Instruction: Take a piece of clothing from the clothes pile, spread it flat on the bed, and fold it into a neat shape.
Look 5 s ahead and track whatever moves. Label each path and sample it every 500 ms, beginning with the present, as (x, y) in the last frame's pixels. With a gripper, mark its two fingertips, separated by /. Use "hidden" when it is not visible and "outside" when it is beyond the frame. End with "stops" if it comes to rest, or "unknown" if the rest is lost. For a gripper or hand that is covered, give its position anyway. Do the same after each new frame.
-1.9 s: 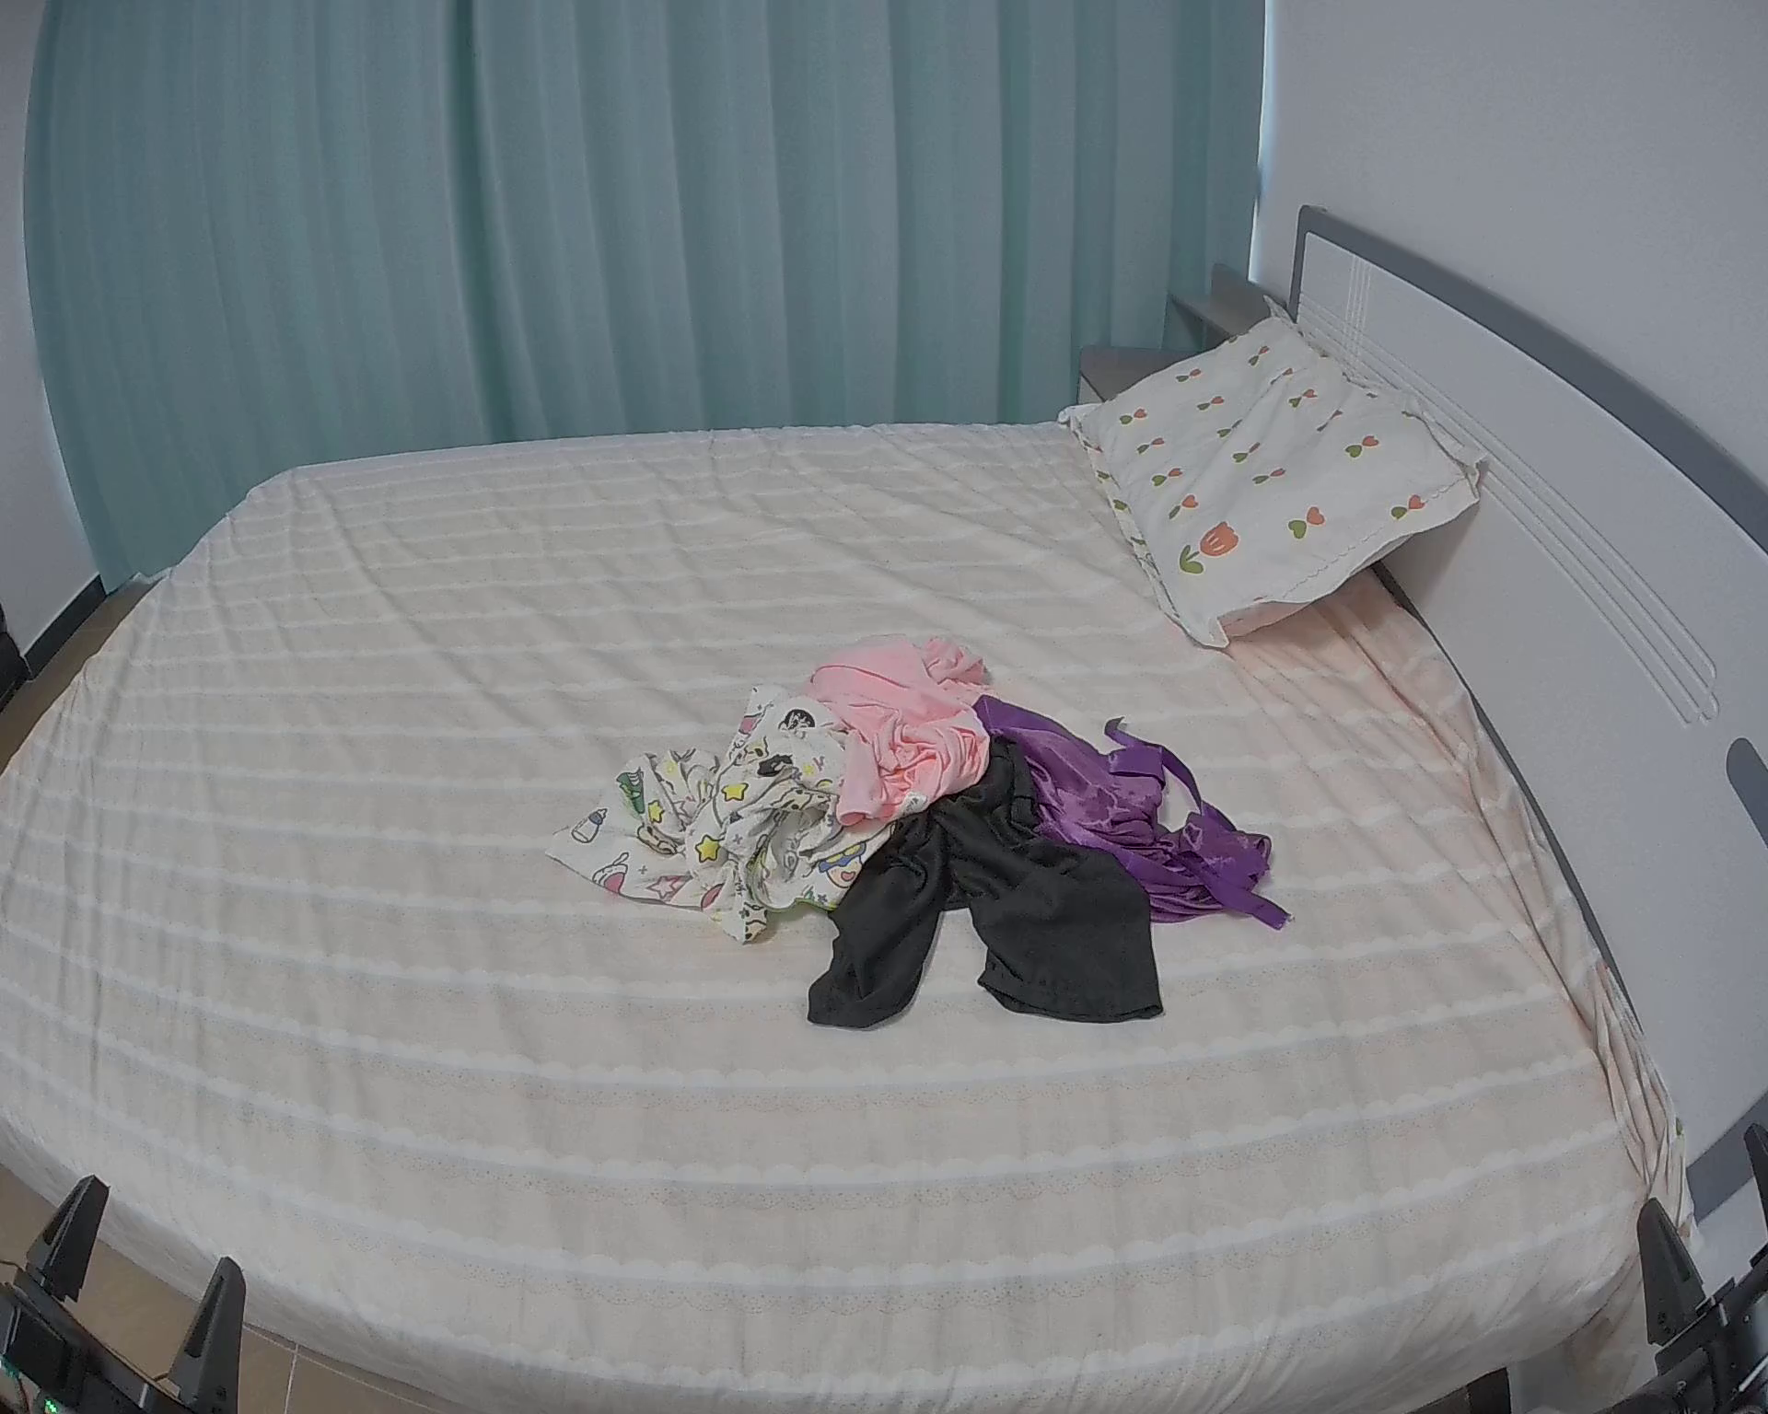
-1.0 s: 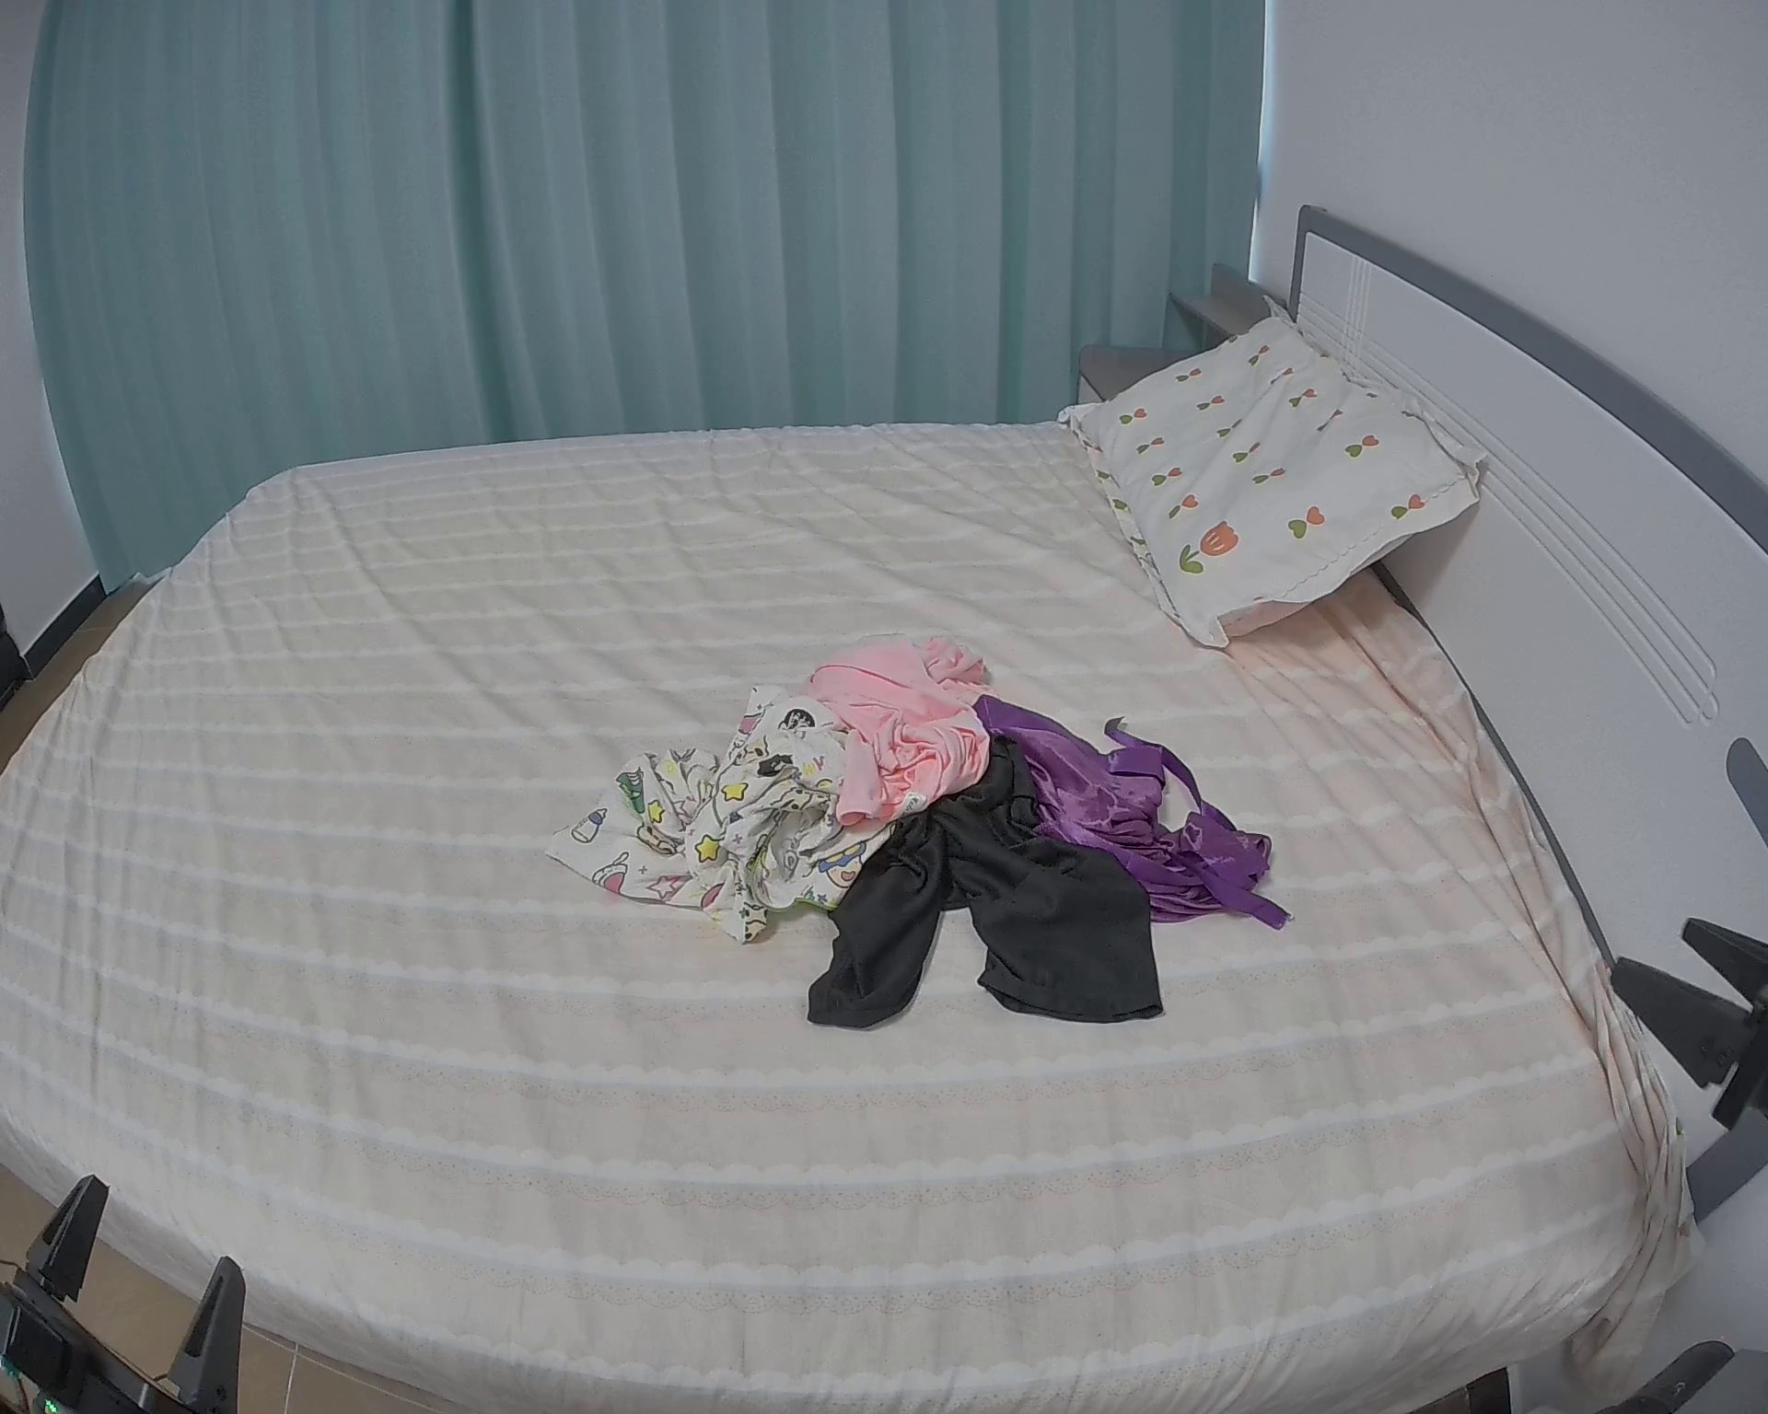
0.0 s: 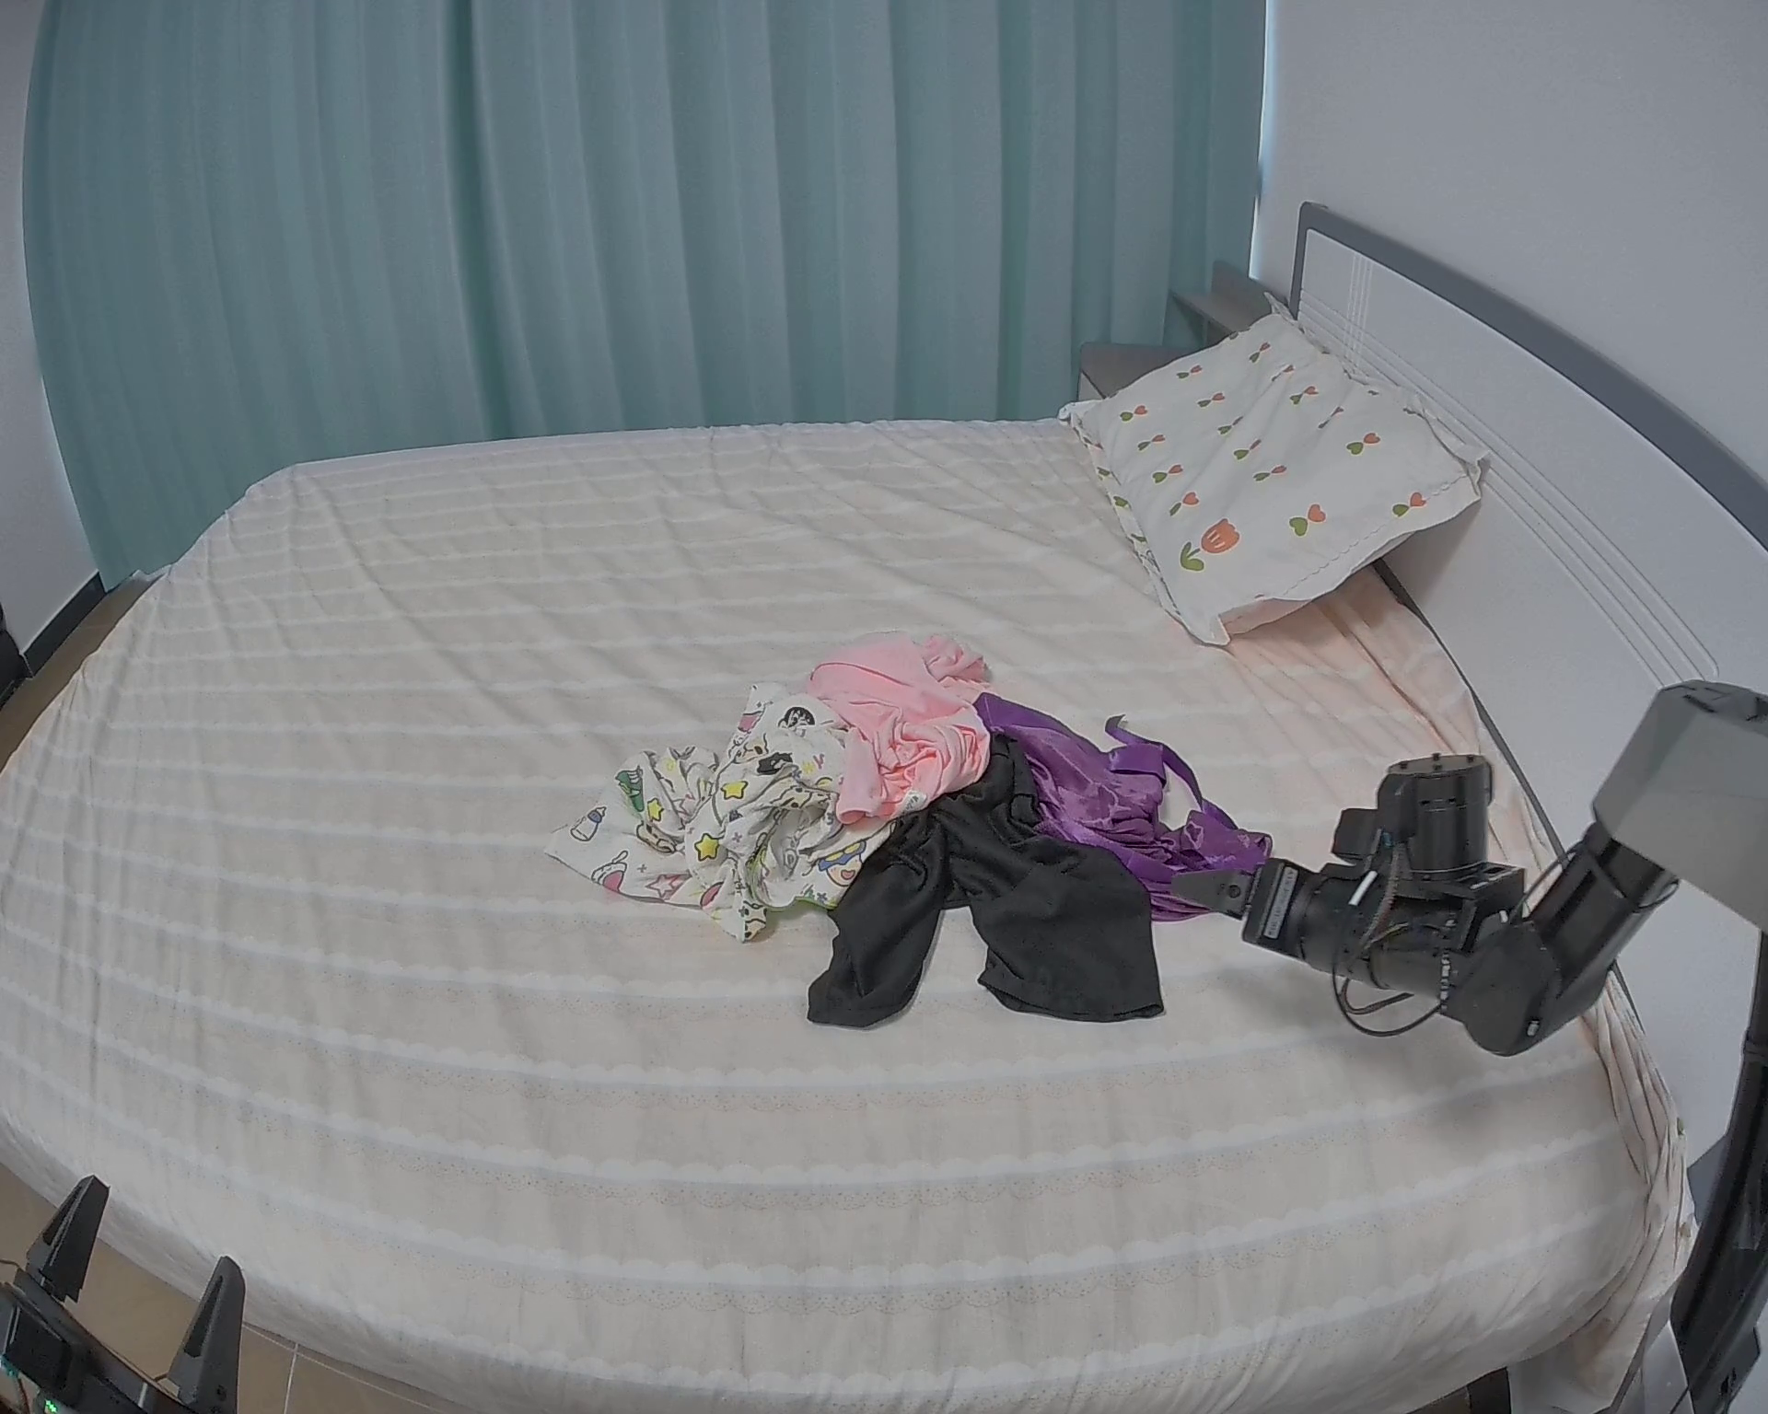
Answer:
robot's left gripper: (99, 1182)/(227, 1260) (99, 1182)/(227, 1260) (99, 1182)/(227, 1260) (99, 1182)/(227, 1260) (99, 1181)/(228, 1261) (54, 1143)/(164, 1212) (182, 1093)/(288, 1159) (413, 1050)/(537, 1053) (637, 1024)/(771, 994) (751, 1008)/(874, 979) (791, 989)/(908, 959)
robot's right gripper: (1181, 881)/(1271, 917) (1095, 930)/(1188, 959) (1056, 943)/(1153, 968) (1021, 955)/(1084, 966) (1062, 975)/(1067, 977) (1094, 1006)/(1100, 1009) (1108, 999)/(1113, 1002) (1114, 993)/(1118, 997) stops

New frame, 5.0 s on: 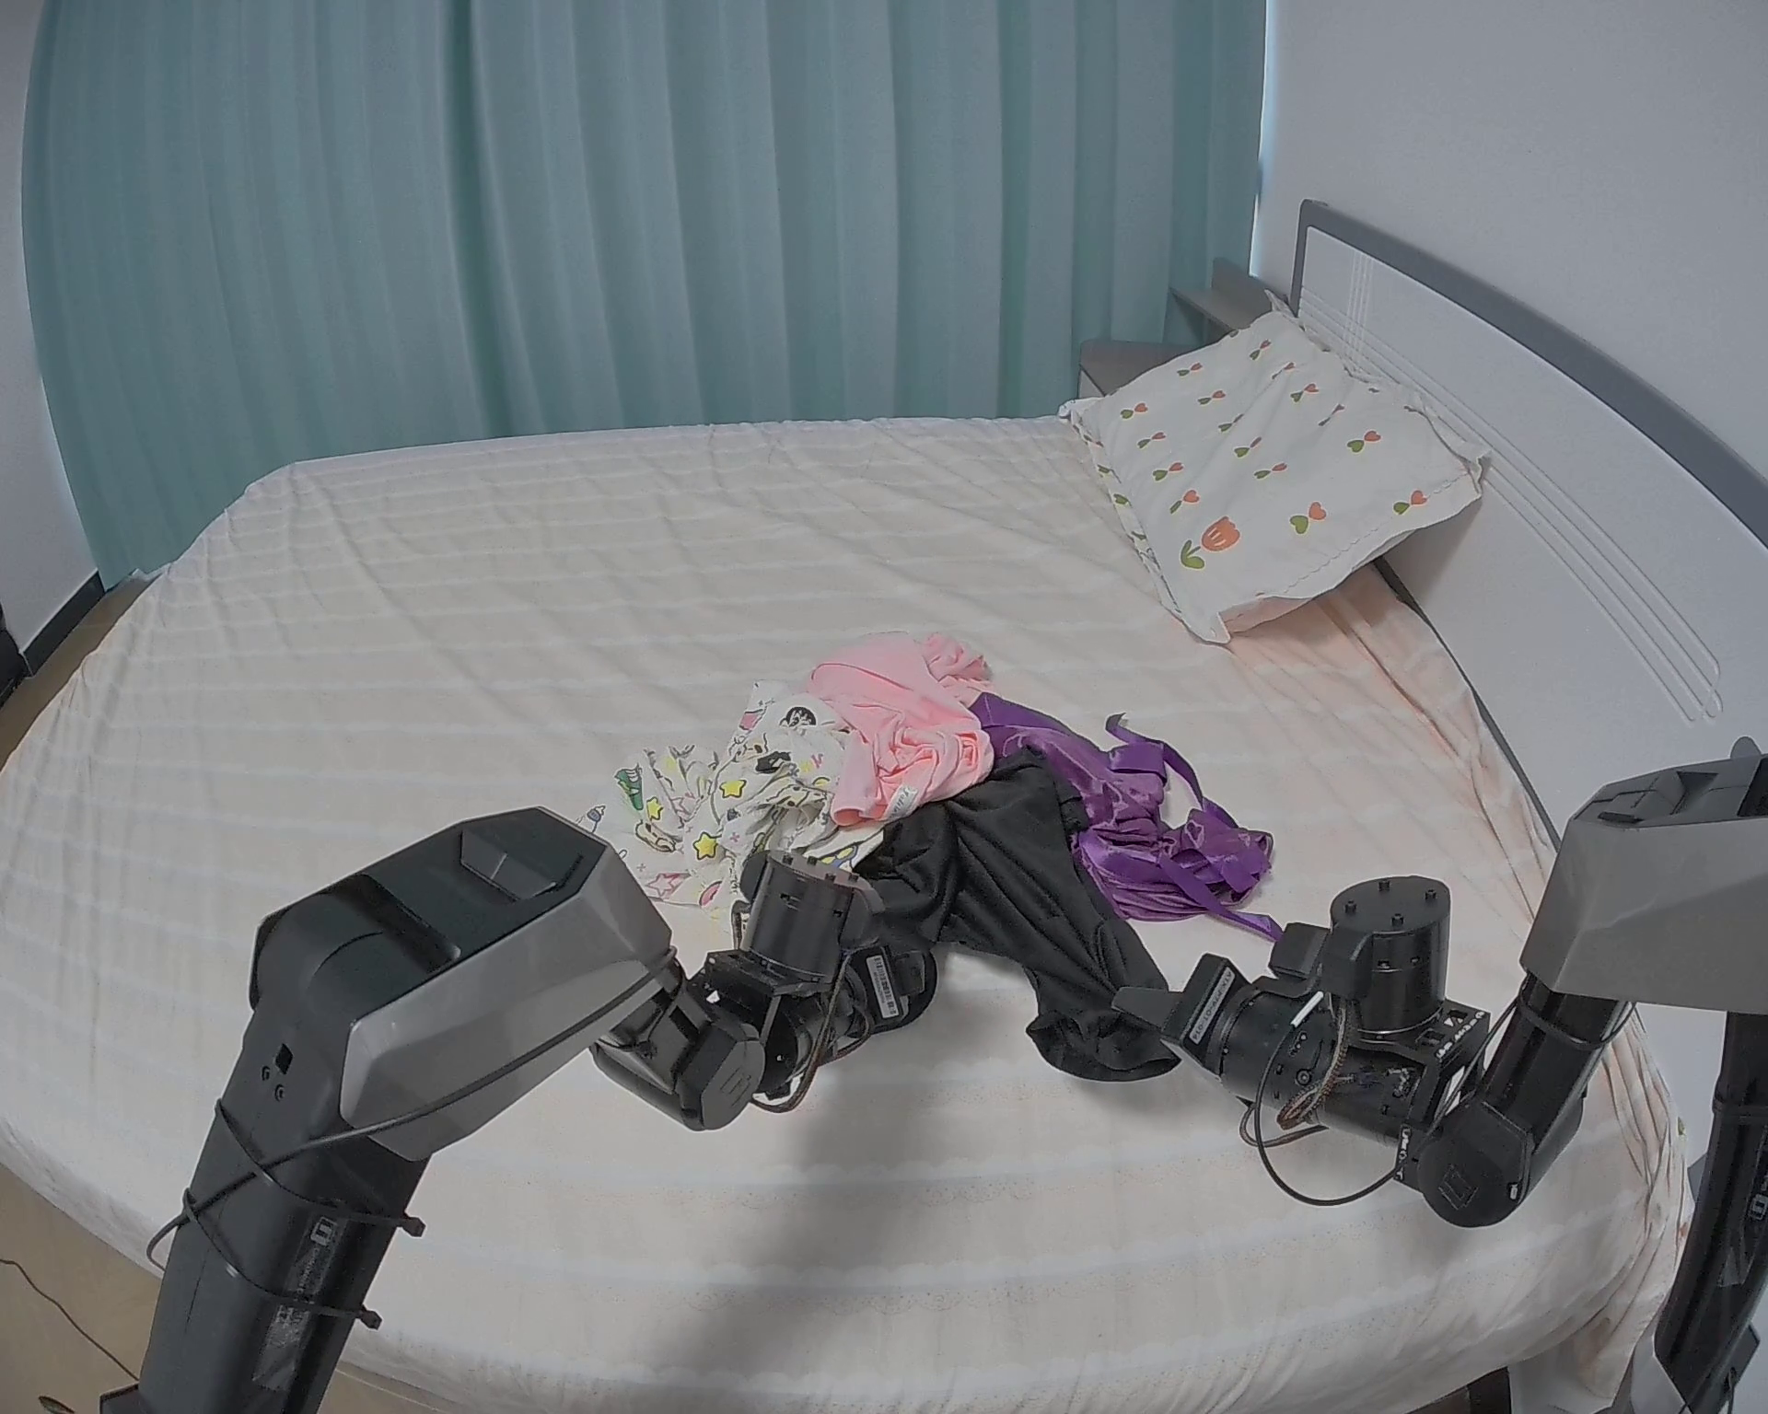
black T-shirt: (989, 914) (989, 903) (989, 892) (1004, 889) (975, 964) (962, 974) (957, 963) (950, 956) (939, 967) stops
robot's left gripper: (791, 989)/(908, 959) (846, 992)/(853, 991) (782, 924)/(790, 921) (674, 726)/(682, 720) (664, 837)/(672, 832) (670, 932)/(678, 927) (671, 945)/(678, 940) (650, 934)/(657, 929) (629, 910)/(636, 905) (608, 889)/(614, 884) (592, 873)/(598, 867)
robot's right gripper: (1122, 995)/(1127, 999) (1122, 991)/(1126, 995) (1142, 897)/(1145, 901) (1276, 622)/(1277, 627) (1205, 797)/(1207, 801) (1198, 846)/(1200, 849) (1195, 844)/(1197, 848) (1179, 850)/(1181, 854) (1163, 841)/(1166, 844) (1137, 817)/(1140, 820) (1101, 819)/(1104, 822)

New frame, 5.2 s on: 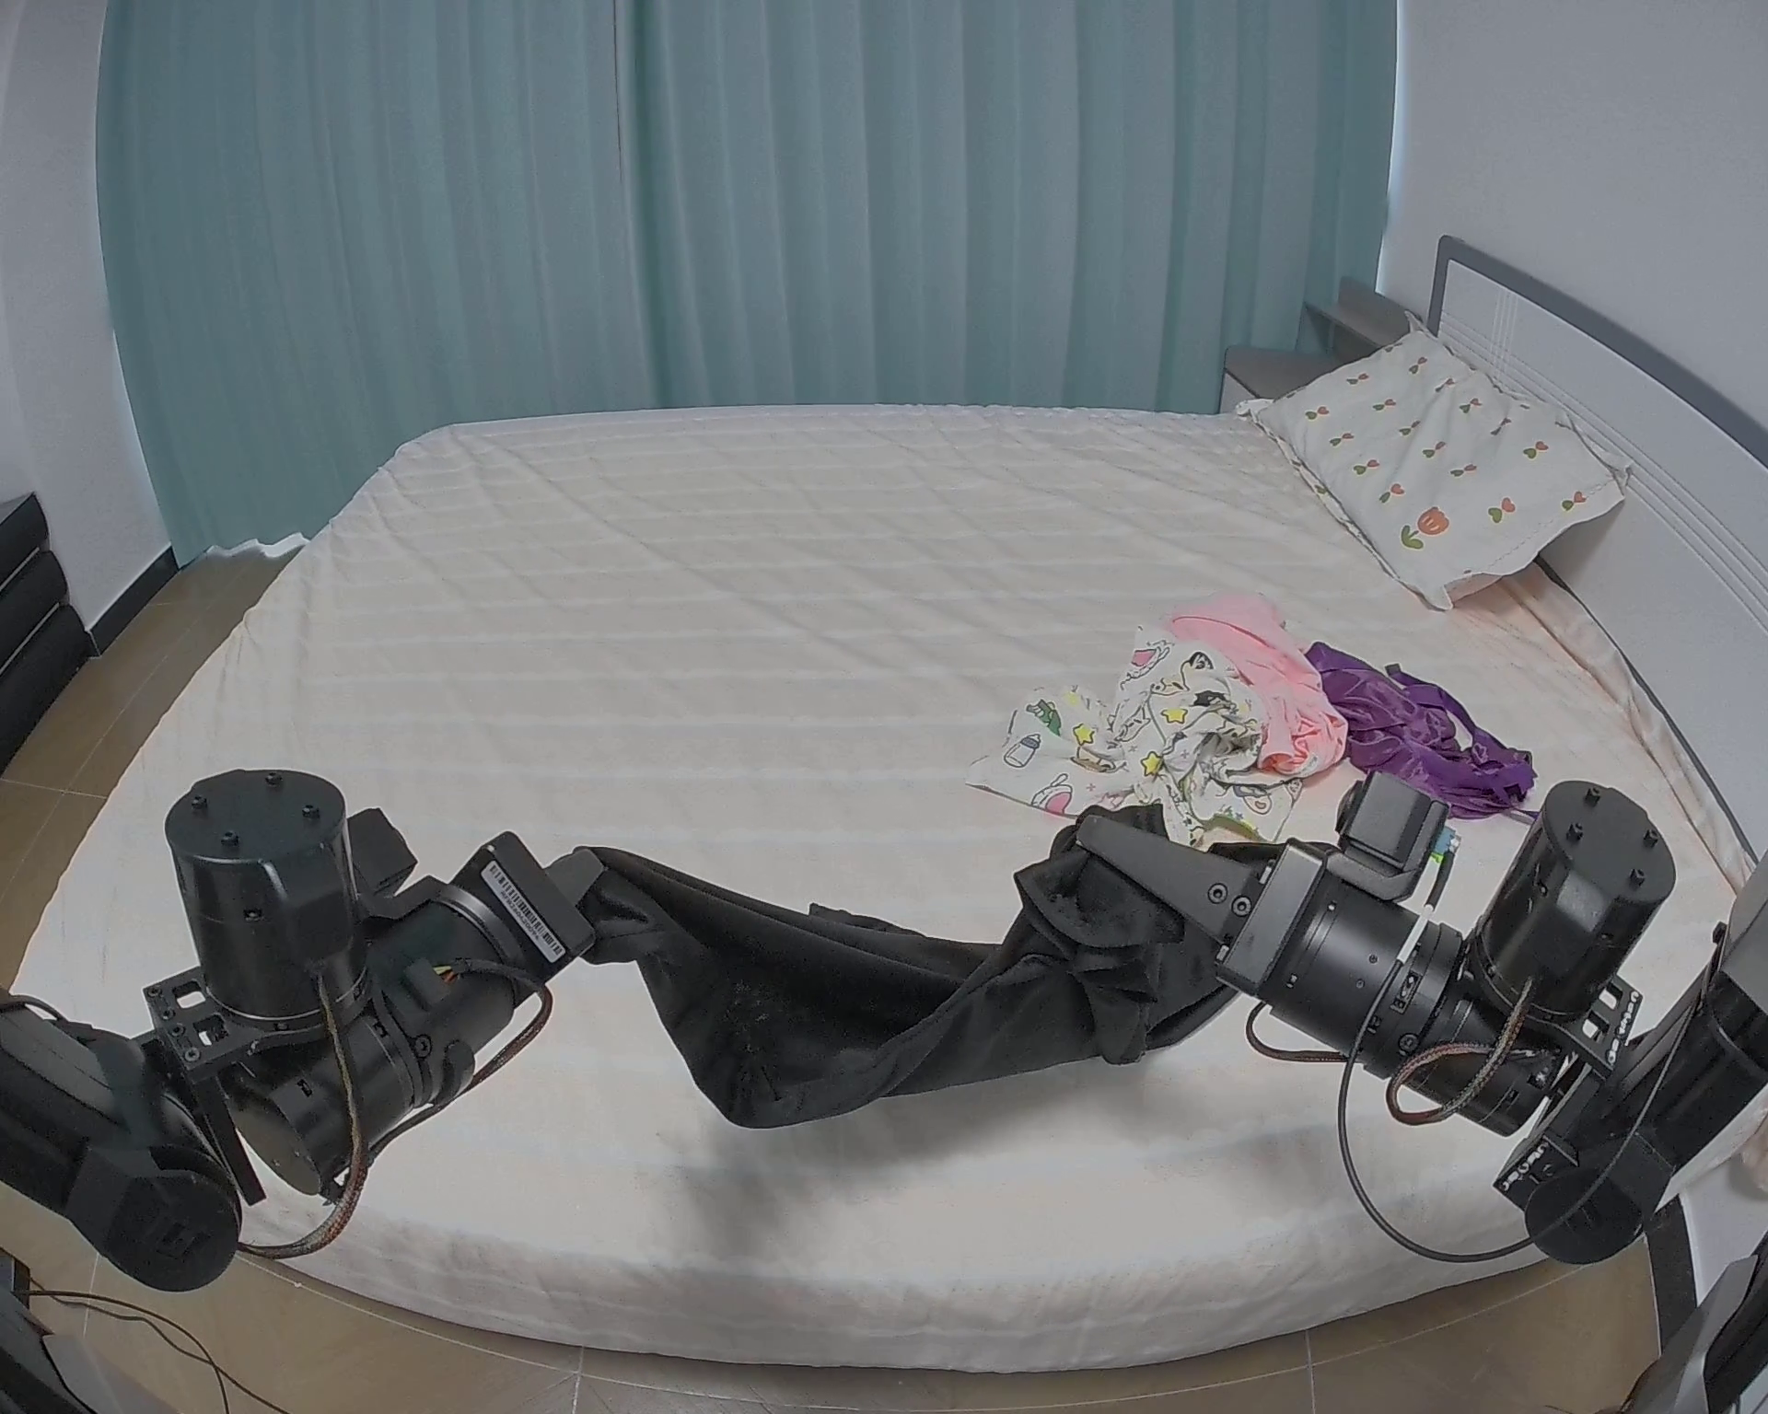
black T-shirt: (925, 972) (925, 986) (949, 1000) (987, 1035) (1036, 1025) (1030, 957) (975, 895) (950, 925) (945, 1016) (935, 1033) (938, 1077)
robot's left gripper: (584, 869)/(591, 863) (565, 893)/(571, 887) (580, 922)/(587, 917) (638, 996)/(645, 991) (528, 911)/(535, 905) (461, 722)/(466, 713) (485, 700)/(492, 692) (535, 696)/(541, 689) (582, 754)/(587, 748) (592, 788)/(601, 778) (544, 866)/(619, 785)
robot's right gripper: (1093, 825)/(1097, 828) (1101, 815)/(1104, 817) (1152, 845)/(1155, 847) (1246, 941)/(1247, 943) (1496, 820)/(1490, 822) (1566, 230)/(1561, 240) (1317, 301)/(1318, 309) (1237, 400)/(1238, 406) (1189, 511)/(1191, 516) (1155, 561)/(1160, 570) (1119, 640)/(1188, 708)

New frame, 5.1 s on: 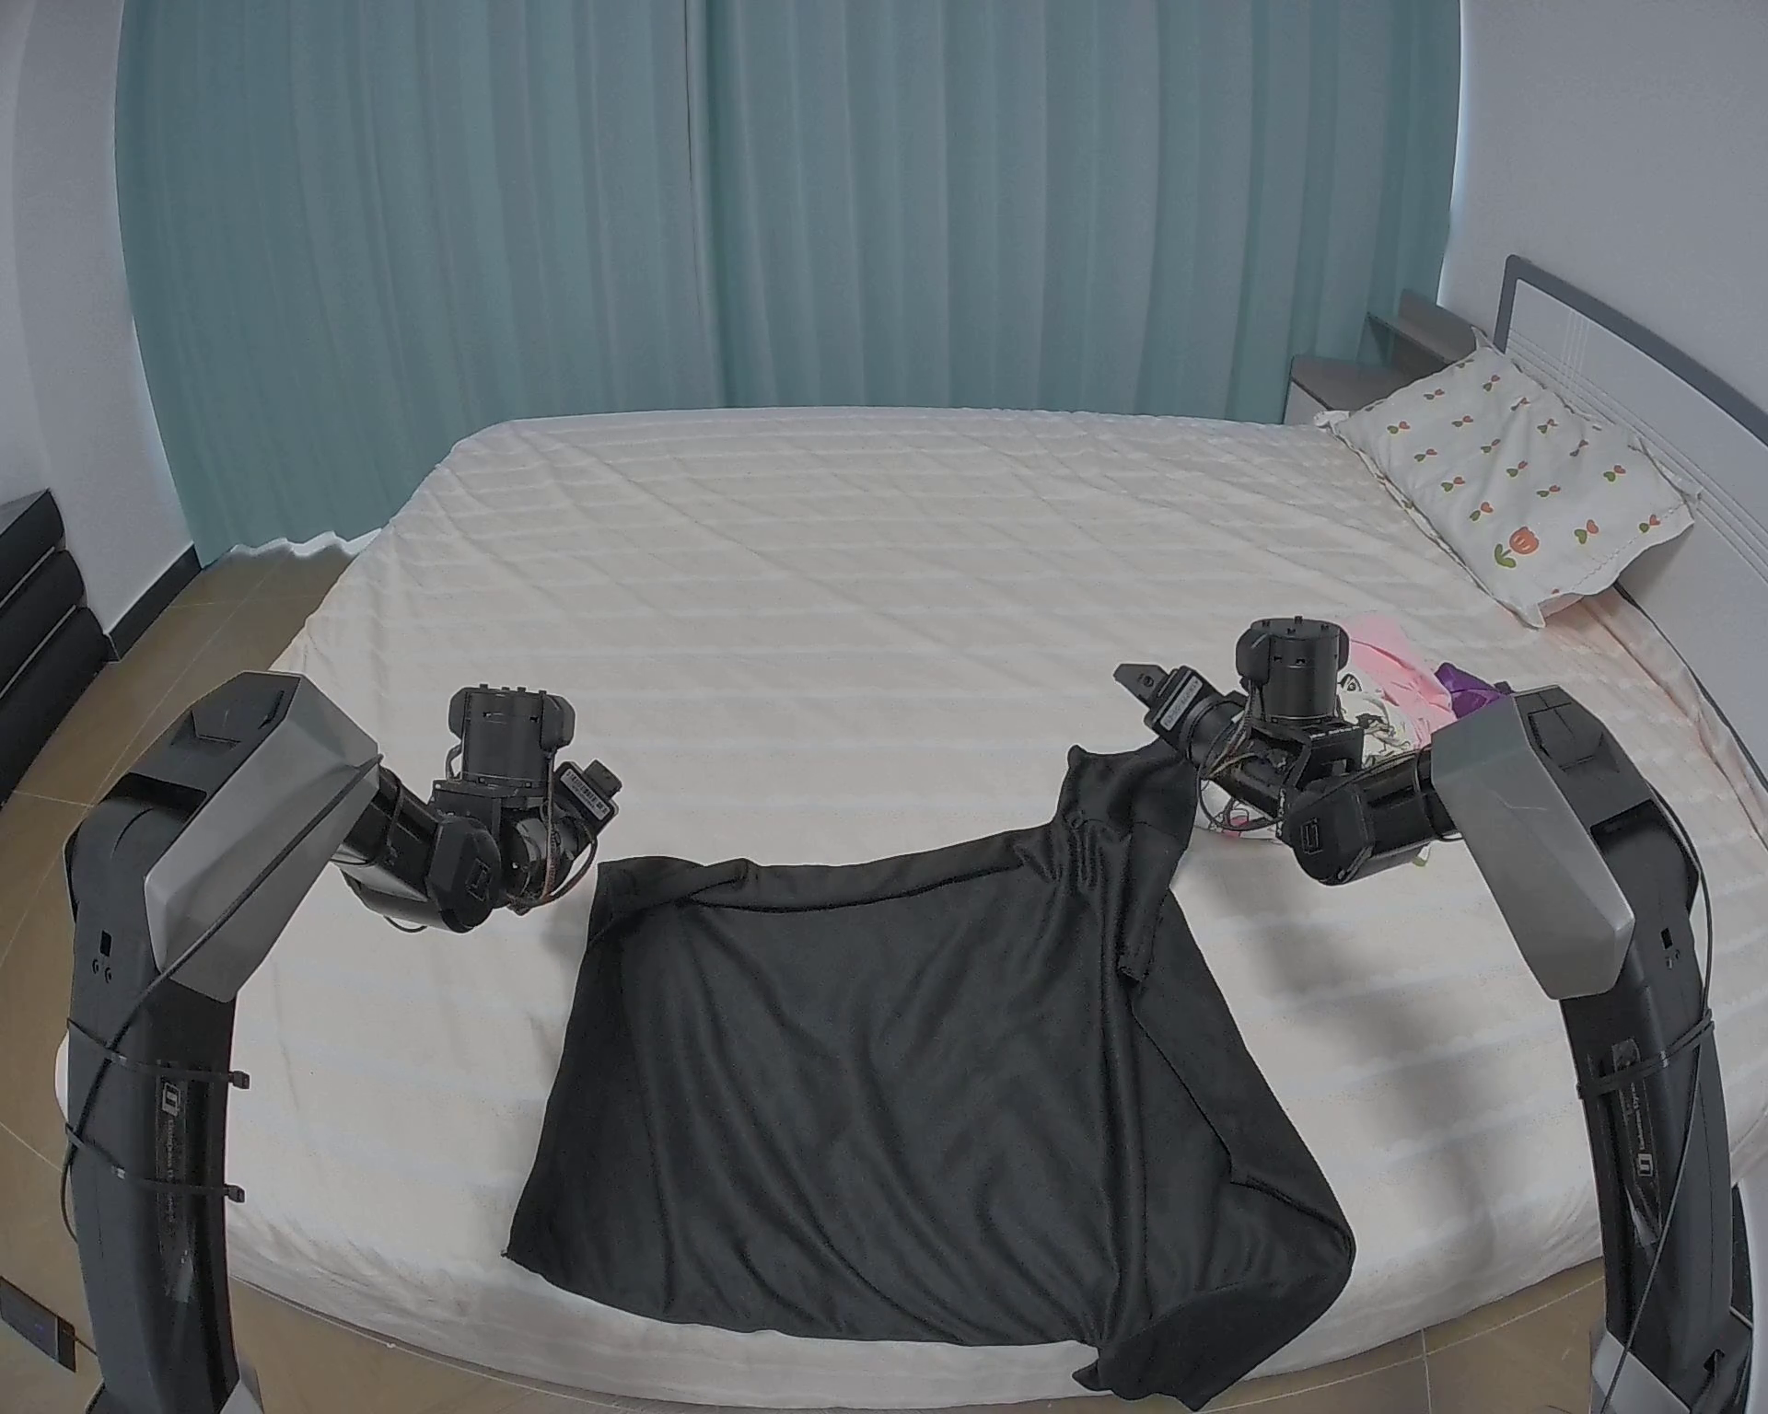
robot's left gripper: (540, 869)/(614, 788) (521, 914)/(599, 829) (531, 997)/(594, 891) (530, 1013)/(592, 908) (528, 1016)/(590, 911) (528, 1023)/(591, 918) (527, 1024)/(589, 920) (526, 1028)/(588, 925) (524, 1036)/(586, 934) (524, 1043)/(585, 942) (524, 1050)/(586, 950)
robot's right gripper: (1126, 672)/(1199, 736) (1154, 817)/(1238, 868) (1128, 893)/(1214, 943) (1135, 933)/(1160, 947) (1176, 915)/(1181, 918) (1109, 903)/(1189, 954) (1128, 927)/(1135, 932) (1183, 869)/(1188, 872) (1239, 817)/(1243, 820) (1278, 837)/(1282, 839) (1266, 864)/(1343, 910)

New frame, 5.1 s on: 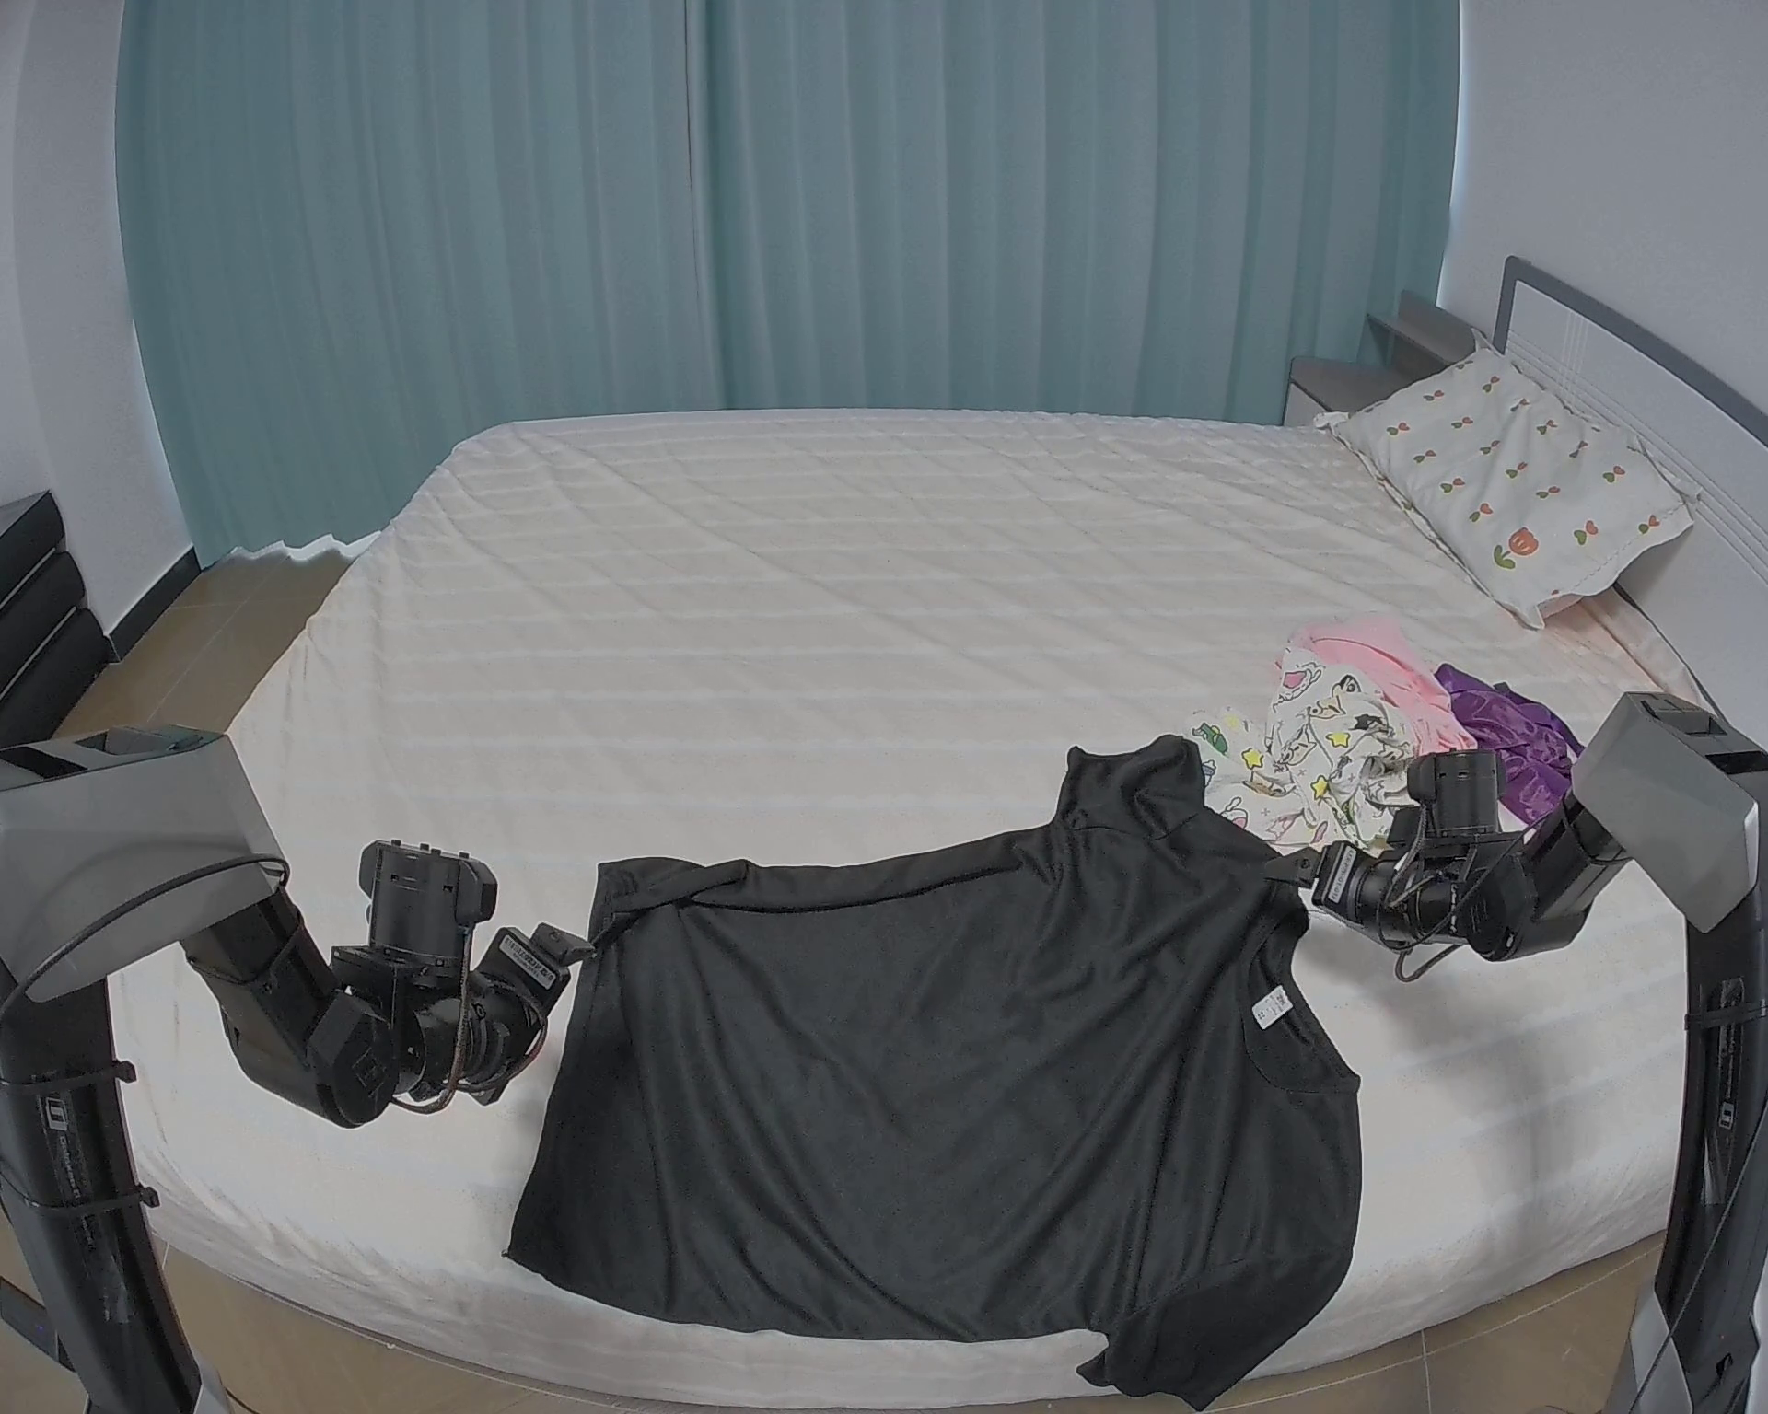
robot's left gripper: (525, 1053)/(587, 952) (527, 1058)/(590, 957) (531, 1068)/(595, 968) (530, 1070)/(595, 972) (525, 1091)/(598, 999) (521, 1148)/(614, 1079) (515, 1205)/(626, 1163) (518, 1238)/(639, 1212) (557, 1272)/(565, 1271) (521, 1293)/(565, 1292) (497, 1214)/(619, 1179)
robot's right gripper: (1271, 872)/(1349, 917) (1279, 975)/(1357, 1011) (1281, 1059)/(1358, 1077) (1359, 1082)/(1364, 1082) (1433, 1061)/(1442, 1062) (1400, 995)/(1471, 1036) (1385, 980)/(1448, 1040) (1372, 1025)/(1434, 1085) (1369, 1036)/(1431, 1095) (1368, 1050)/(1430, 1108) (1367, 1050)/(1429, 1108)

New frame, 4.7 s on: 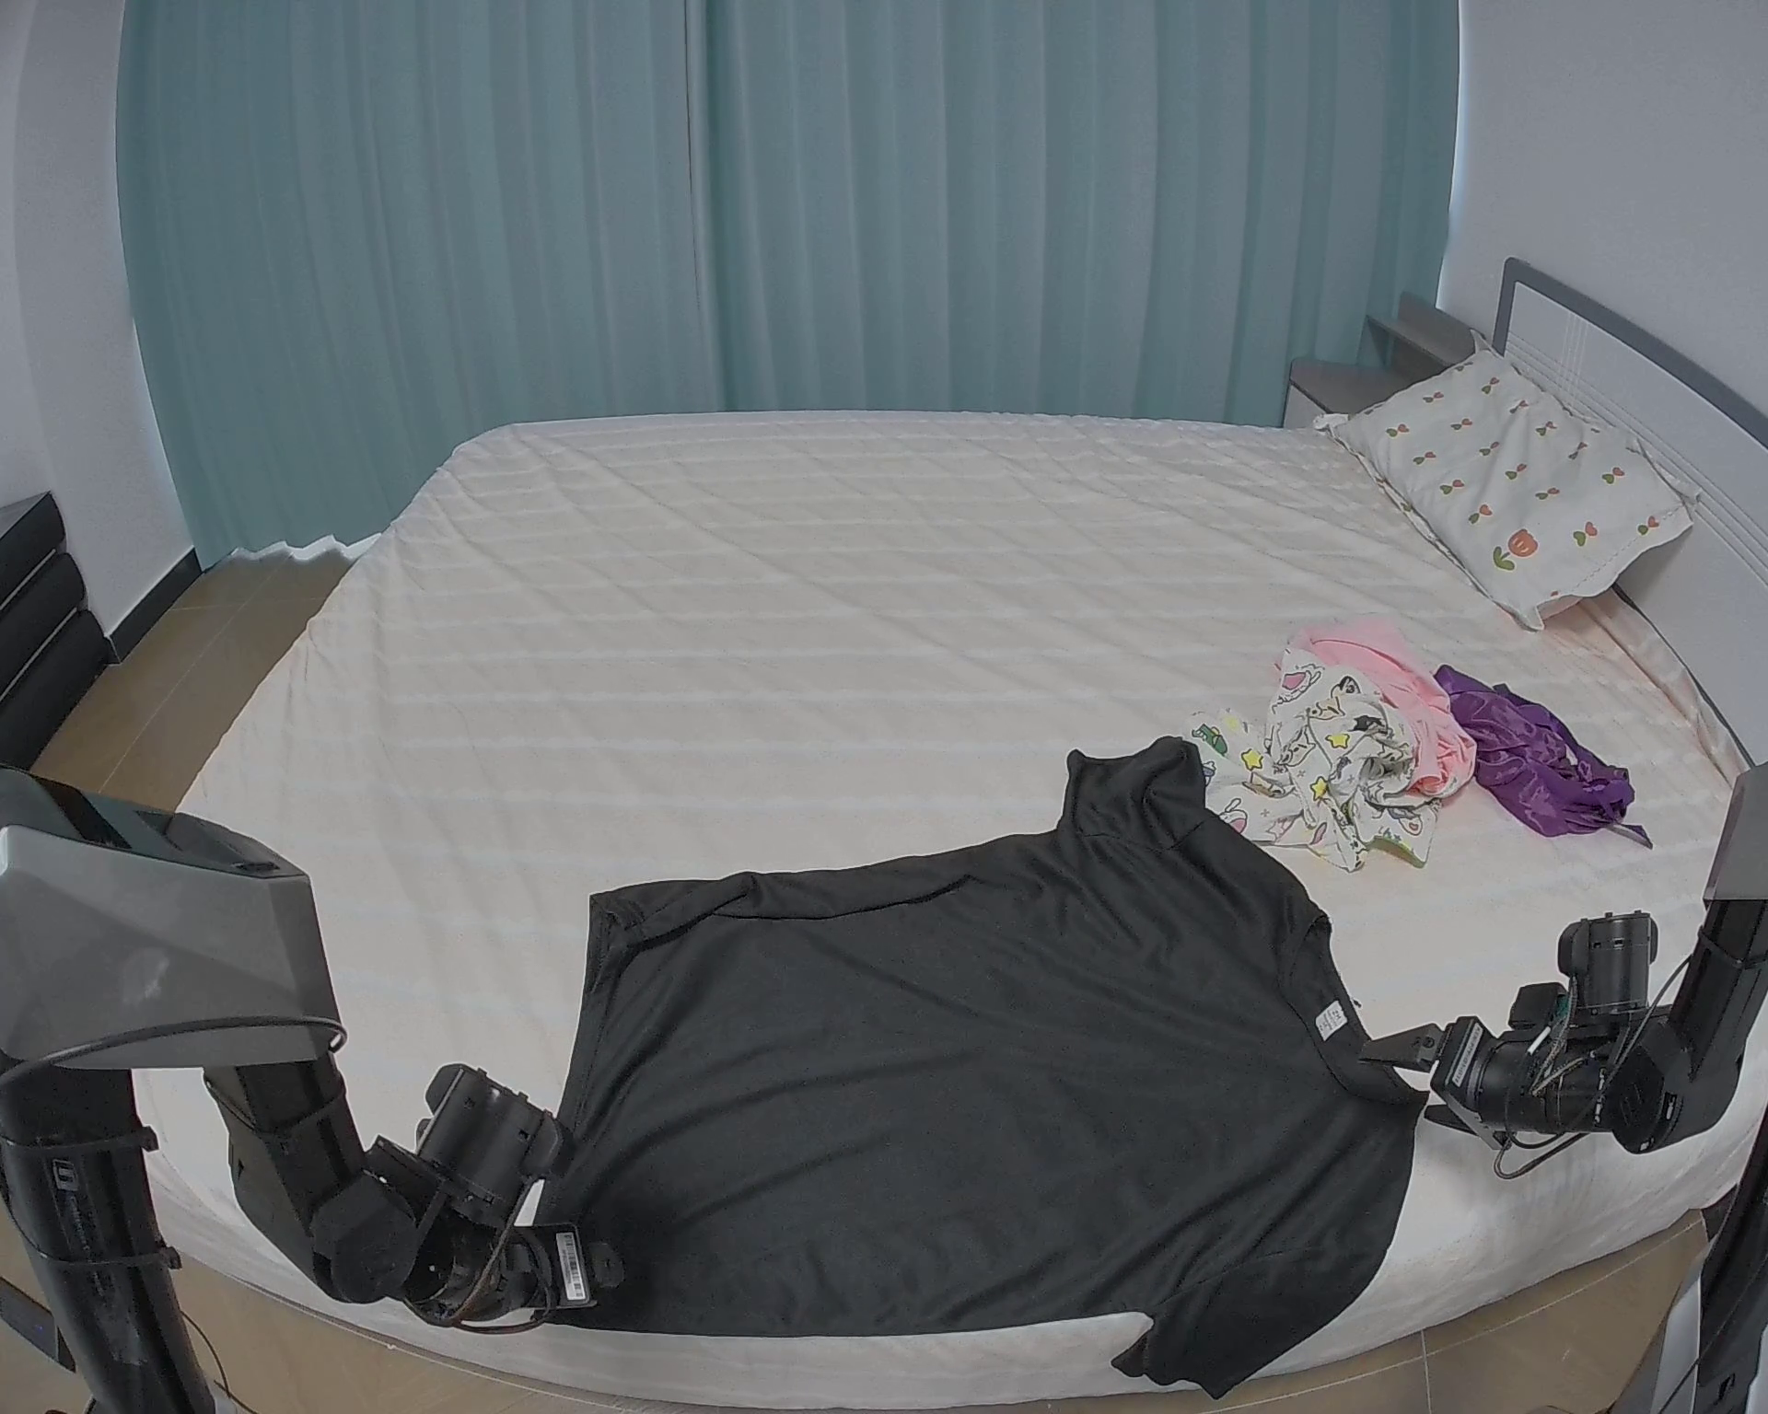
black T-shirt: (981, 1085) (981, 1085) (981, 1088) (981, 1143) (967, 1147) (961, 1149) (961, 1149) (961, 1146) (945, 1130) (931, 1130) (928, 1130)
robot's left gripper: (485, 1278)/(610, 1272) (498, 1191)/(618, 1149) (501, 1165)/(615, 1111) (503, 1165)/(615, 1111) (513, 1153)/(621, 1091) (549, 1043)/(641, 962) (578, 989)/(665, 912) (589, 941)/(615, 916) (534, 871)/(538, 866) (510, 885)/(531, 862) (485, 915)/(553, 837)
robot's right gripper: (1368, 1050)/(1430, 1108) (1366, 1053)/(1428, 1110) (1365, 1053)/(1428, 1110) (1361, 1056)/(1425, 1112) (1359, 1058)/(1422, 1114) (1350, 1063)/(1414, 1118) (1349, 1064)/(1413, 1120) (1350, 1063)/(1414, 1119) (1351, 1052)/(1414, 1108) (1338, 980)/(1392, 1045) (1255, 878)/(1322, 941)

